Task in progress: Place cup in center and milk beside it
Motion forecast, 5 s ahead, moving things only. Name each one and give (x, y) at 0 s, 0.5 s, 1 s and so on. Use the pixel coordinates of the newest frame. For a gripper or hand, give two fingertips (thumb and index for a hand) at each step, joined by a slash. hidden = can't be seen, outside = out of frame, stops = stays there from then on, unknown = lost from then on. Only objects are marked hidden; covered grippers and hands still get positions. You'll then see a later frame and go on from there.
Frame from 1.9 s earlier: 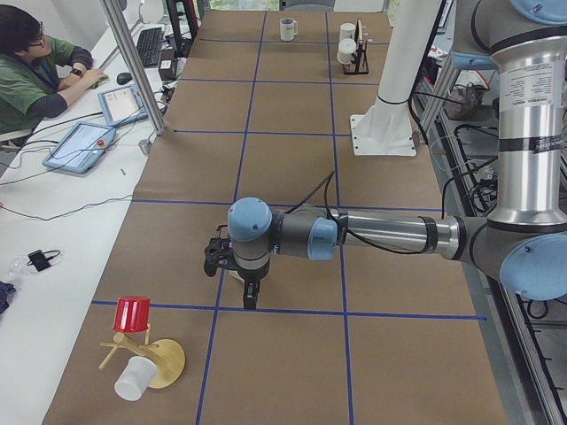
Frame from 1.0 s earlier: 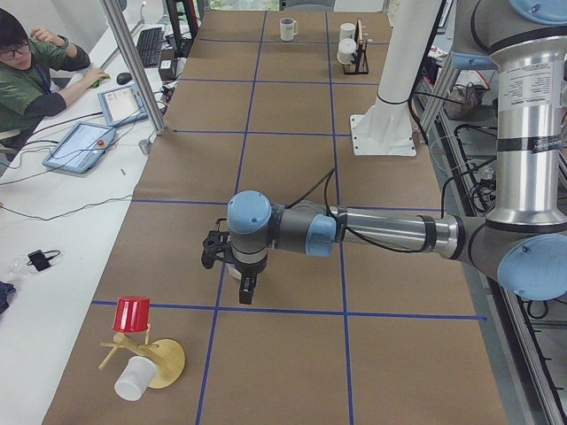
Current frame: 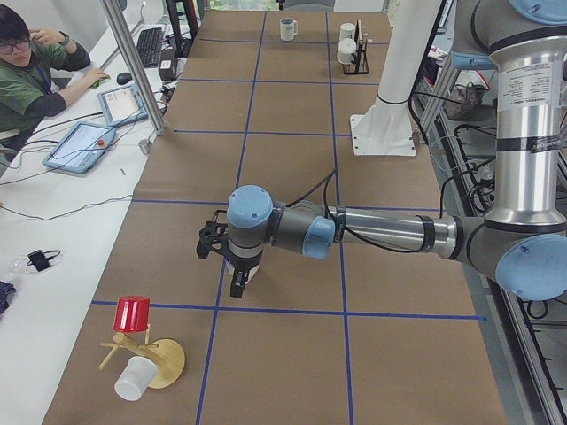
white mug with handle: (288, 29) (288, 29) (287, 29) (281, 29) (275, 29) (266, 34) (257, 52) (258, 86) (271, 105) (284, 123) (284, 123)
right gripper: outside outside (284, 21)/(284, 19) (278, 21)/(278, 19) (271, 21)/(271, 19) (263, 26)/(263, 23) (255, 43)/(255, 40) (257, 77)/(257, 74) (269, 96)/(269, 92) (282, 113)/(282, 109) (271, 102)/(271, 98)

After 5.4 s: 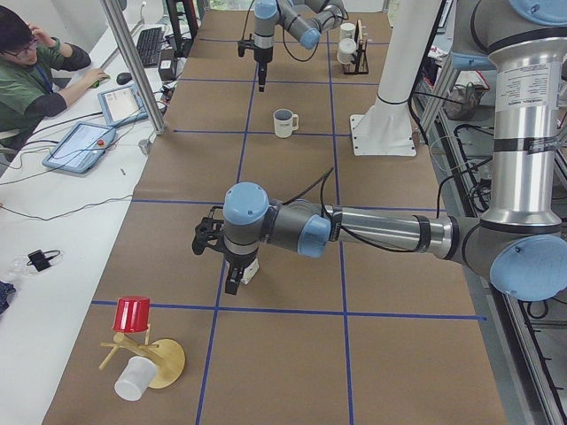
blue and white milk carton: (241, 259) (241, 259) (241, 259) (241, 259) (241, 259) (241, 259) (241, 259) (242, 252) (249, 220) (256, 188) (273, 144)
left gripper: (230, 293)/(233, 280) (221, 278)/(225, 266) (212, 264)/(217, 252) (208, 253)/(214, 242) (217, 252)/(224, 242) (223, 252)/(231, 242) (227, 253)/(237, 242) (232, 247)/(243, 236) (243, 215)/(251, 206) (254, 183)/(260, 175) (272, 137)/(275, 130)
hand (with wristwatch) on the left: (34, 38)/(27, 29) (40, 56)/(35, 52) (47, 74)/(43, 75) (52, 87)/(49, 92) (52, 88)/(49, 93) (54, 87)/(54, 91) (56, 84)/(60, 87) (57, 84)/(64, 86) (51, 91)/(58, 94) (46, 97)/(53, 102) (48, 97)/(54, 101)
hand on the right: (101, 71)/(110, 76) (101, 71)/(110, 76) (102, 71)/(111, 76) (102, 71)/(111, 76) (102, 71)/(111, 76) (90, 73)/(99, 78) (72, 76)/(80, 82) (56, 80)/(64, 86) (49, 92)/(56, 97) (42, 104)/(48, 108) (42, 105)/(50, 108)

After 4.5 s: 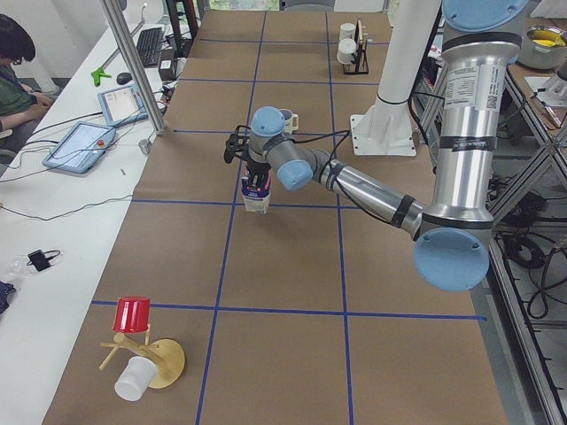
blue and white milk carton: (256, 189) (272, 145) (280, 133) (285, 127) stops
left gripper: (253, 184)/(260, 176) (271, 138)/(275, 131) (279, 126)/(282, 119) (286, 120)/(287, 113) (288, 120)/(288, 112) (256, 162)/(259, 156) (221, 207)/(228, 205) (187, 252)/(197, 253) (200, 282)/(211, 281) (217, 310)/(228, 308) (230, 333)/(241, 328)

